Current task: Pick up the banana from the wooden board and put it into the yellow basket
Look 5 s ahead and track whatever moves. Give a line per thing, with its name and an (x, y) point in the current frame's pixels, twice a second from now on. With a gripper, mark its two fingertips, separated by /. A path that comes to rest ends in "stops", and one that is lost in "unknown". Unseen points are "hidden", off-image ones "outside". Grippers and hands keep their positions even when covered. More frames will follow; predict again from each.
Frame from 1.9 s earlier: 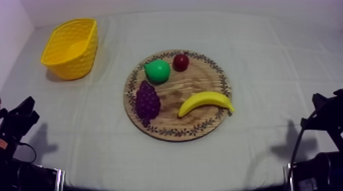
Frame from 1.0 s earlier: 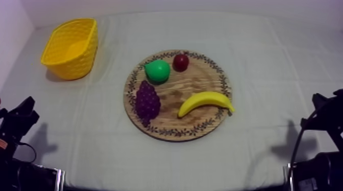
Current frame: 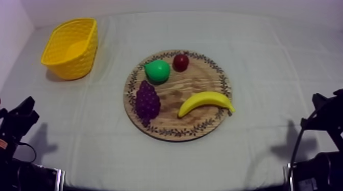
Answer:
robot's left gripper: (33, 100)/(33, 100) (33, 100)/(33, 100) (33, 100)/(33, 100) (35, 88)/(35, 88) (46, 35)/(46, 35) outside (153, 35)/(153, 35) (167, 69)/(167, 69) (158, 65)/(178, 89) (164, 73)/(181, 102) (182, 79)/(197, 105)

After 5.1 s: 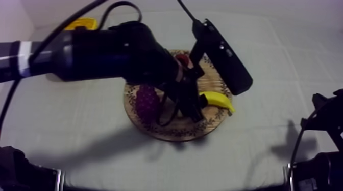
yellow banana: (206, 101) (206, 101) (206, 101) (207, 102) (206, 82) (174, 30) (108, 5) (78, 16) (76, 30) (75, 44) (74, 52)
robot's left gripper: (185, 80)/(199, 105) (191, 85)/(205, 107) (193, 88)/(204, 108) (192, 96)/(199, 109) (193, 85)/(200, 97) (164, 16)/(174, 28) (90, 5)/(100, 10) (63, 25)/(73, 28) (63, 38)/(73, 39) (62, 46)/(73, 47) (68, 46)/(73, 47)

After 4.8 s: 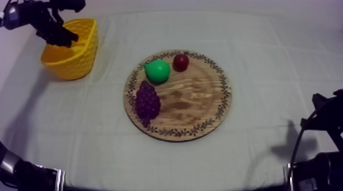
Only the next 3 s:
robot's left gripper: (64, 46)/(74, 47) (73, 49)/(73, 49) (70, 60)/(70, 60) (49, 91)/(49, 91) (43, 107)/(43, 107) (40, 104)/(40, 104) (39, 101)/(39, 101)

